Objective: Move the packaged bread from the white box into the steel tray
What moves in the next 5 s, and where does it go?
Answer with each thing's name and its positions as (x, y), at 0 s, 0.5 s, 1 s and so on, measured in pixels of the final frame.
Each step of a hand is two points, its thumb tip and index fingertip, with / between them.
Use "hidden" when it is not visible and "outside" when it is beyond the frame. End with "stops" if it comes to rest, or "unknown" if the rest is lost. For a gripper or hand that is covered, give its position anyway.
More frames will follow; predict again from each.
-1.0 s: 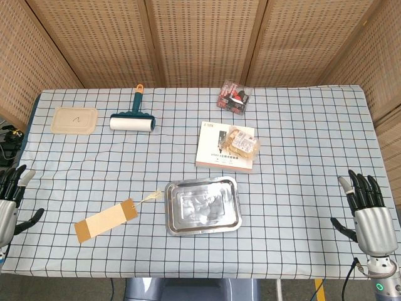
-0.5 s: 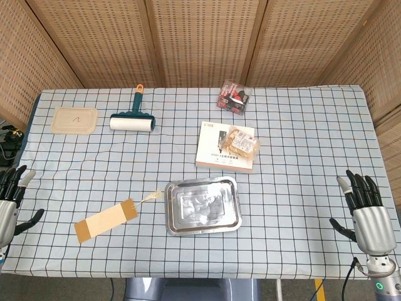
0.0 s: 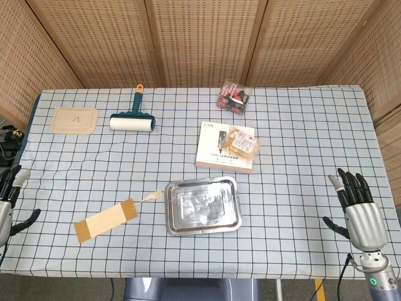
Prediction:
packaged bread: (240, 143) (240, 143) (240, 143) (240, 143) (240, 143) (237, 152) (221, 174) (216, 203) (211, 203) stops
left robot hand: (39, 210)/(29, 171) (39, 208)/(29, 170) (39, 206)/(30, 167) (41, 204)/(33, 165) (46, 205)/(41, 167) (46, 206)/(41, 167) (44, 207)/(38, 168) (45, 212)/(39, 172) (42, 211)/(34, 171) (41, 210)/(32, 171) (47, 214)/(39, 172)
right robot hand: (324, 218)/(330, 176) (286, 198)/(282, 154) (251, 176)/(247, 134) (237, 168)/(232, 128) (235, 163)/(230, 126) (226, 162)/(226, 137) (212, 184)/(208, 160) (209, 213)/(200, 187) (213, 208)/(199, 173) (240, 191)/(226, 150) (294, 194)/(290, 155)

